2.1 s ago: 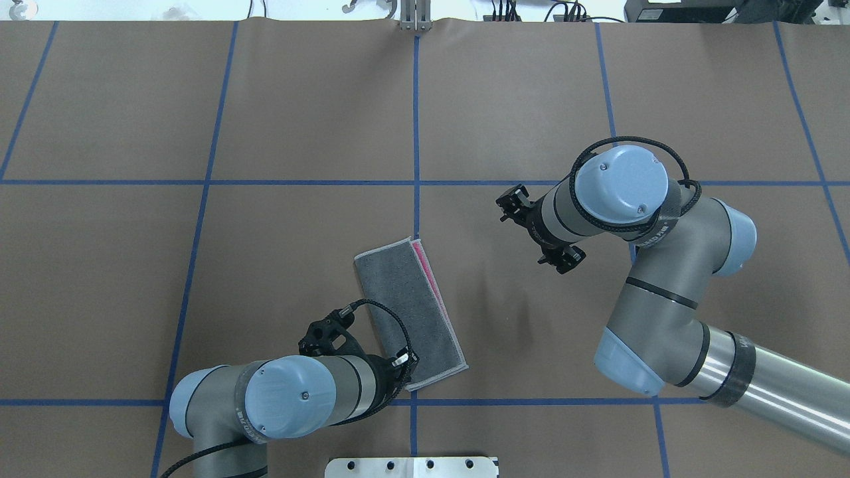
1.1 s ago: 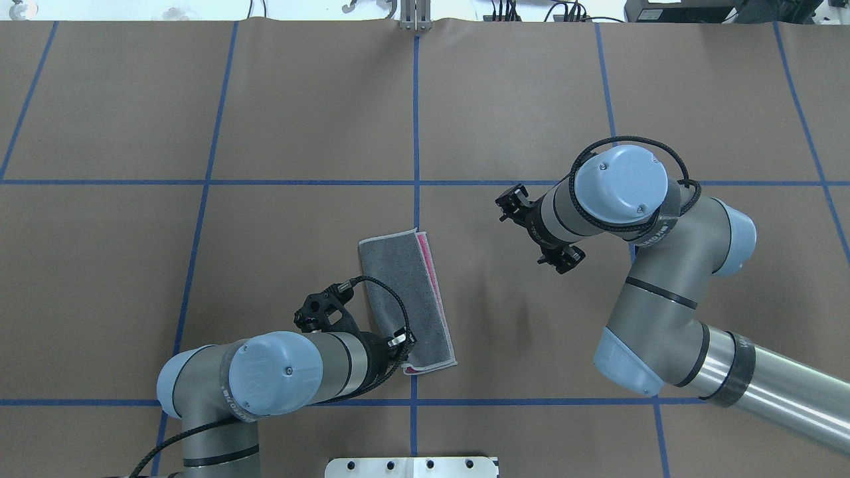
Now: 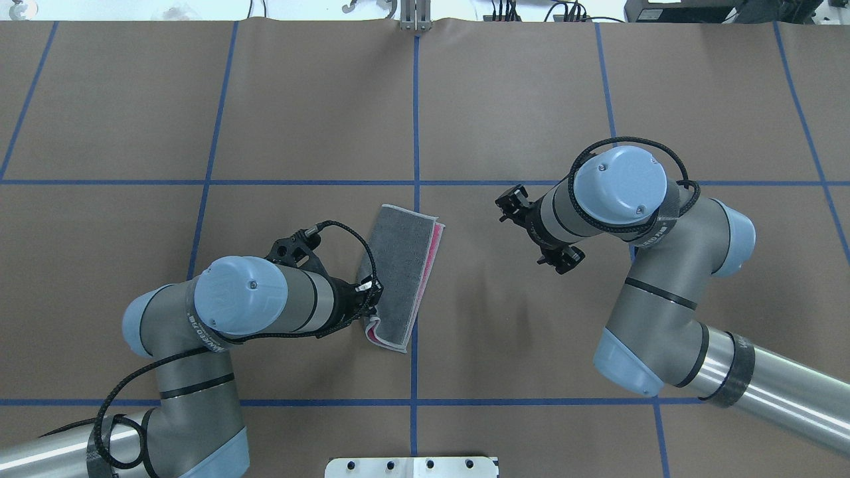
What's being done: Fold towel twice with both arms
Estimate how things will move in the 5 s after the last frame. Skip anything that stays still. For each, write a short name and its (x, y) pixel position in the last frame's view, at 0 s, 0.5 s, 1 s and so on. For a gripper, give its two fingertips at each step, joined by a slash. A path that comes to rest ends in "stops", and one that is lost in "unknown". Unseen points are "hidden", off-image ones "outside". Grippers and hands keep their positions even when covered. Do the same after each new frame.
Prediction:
grey and pink towel: (401, 278) (402, 271) (407, 258) (414, 237) (418, 227) (417, 216) (416, 205) (414, 198) stops
robot's left gripper: (372, 310)/(373, 310) (376, 300)/(376, 300) (397, 270)/(398, 270) (414, 232)/(415, 232) (428, 196)/(428, 195) (424, 175)/(424, 174) (421, 166)/(421, 165) (419, 156)/(420, 155) (406, 145)/(425, 126) (392, 128)/(422, 96) (338, 131)/(369, 97)
robot's right gripper: (505, 220)/(540, 258) (506, 220)/(540, 258) (515, 216)/(550, 253) (544, 209)/(581, 244) (557, 210)/(595, 244) (559, 211)/(596, 244) (559, 210)/(597, 244) (557, 211)/(595, 245) (544, 208)/(581, 242) (505, 187)/(538, 220) (472, 178)/(502, 211)

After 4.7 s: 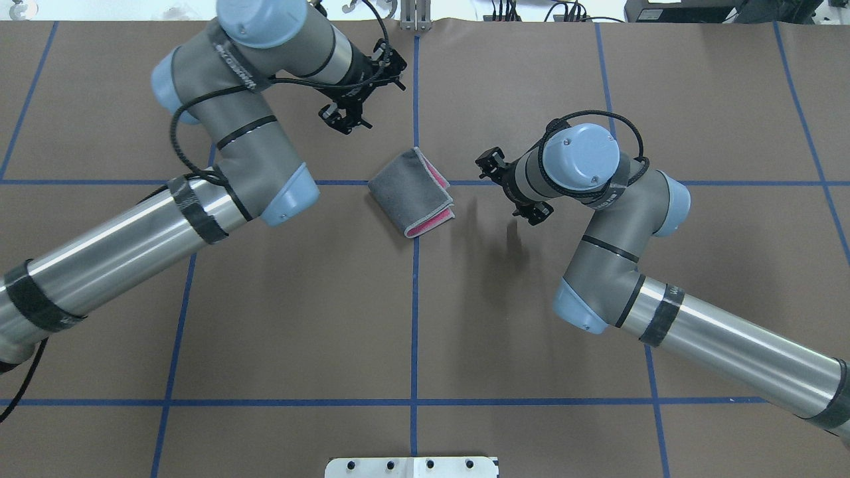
robot's left gripper: (370, 124)/(401, 89) (320, 137)/(352, 103) (316, 138)/(348, 104) (316, 139)/(348, 105) (317, 139)/(348, 105) (317, 139)/(348, 105) (318, 139)/(350, 105) (319, 139)/(350, 104) (319, 138)/(351, 104) (319, 140)/(350, 106) (348, 145)/(379, 112)
robot's right gripper: (486, 177)/(517, 211) (457, 178)/(487, 212) (439, 179)/(467, 209) (436, 174)/(454, 194) (434, 173)/(451, 191) (441, 182)/(442, 182) (438, 177)/(438, 177) (441, 182)/(441, 182) (441, 188)/(441, 189) (437, 180)/(452, 195) (479, 169)/(511, 204)

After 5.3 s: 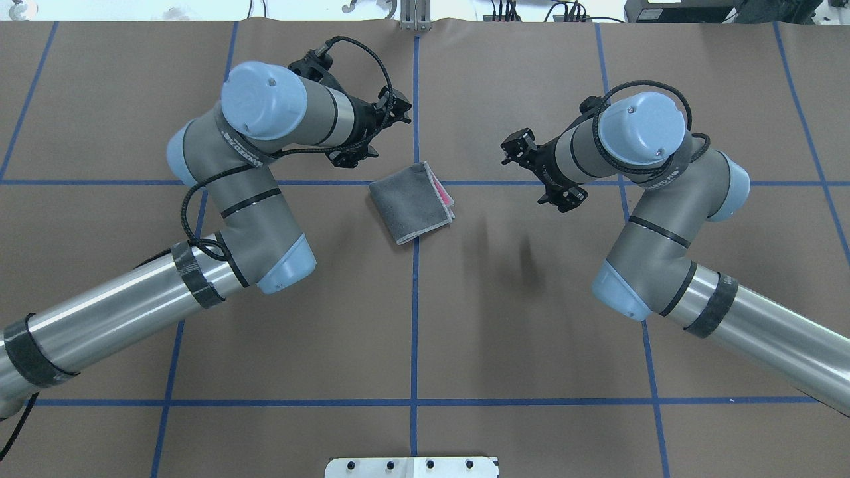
robot's left gripper: (376, 152)/(407, 121) (385, 165)/(415, 137) (281, 129)/(318, 103) (114, 130)/(163, 126) outside/(2, 167) outside outside outside outside stops
robot's right gripper: (506, 162)/(539, 198) (526, 152)/(559, 187) (573, 138)/(611, 167) (667, 128)/(712, 145) (767, 146)/(815, 148) (818, 157)/outside (820, 161)/outside (828, 159)/outside (834, 159)/outside (842, 154)/outside (845, 156)/outside

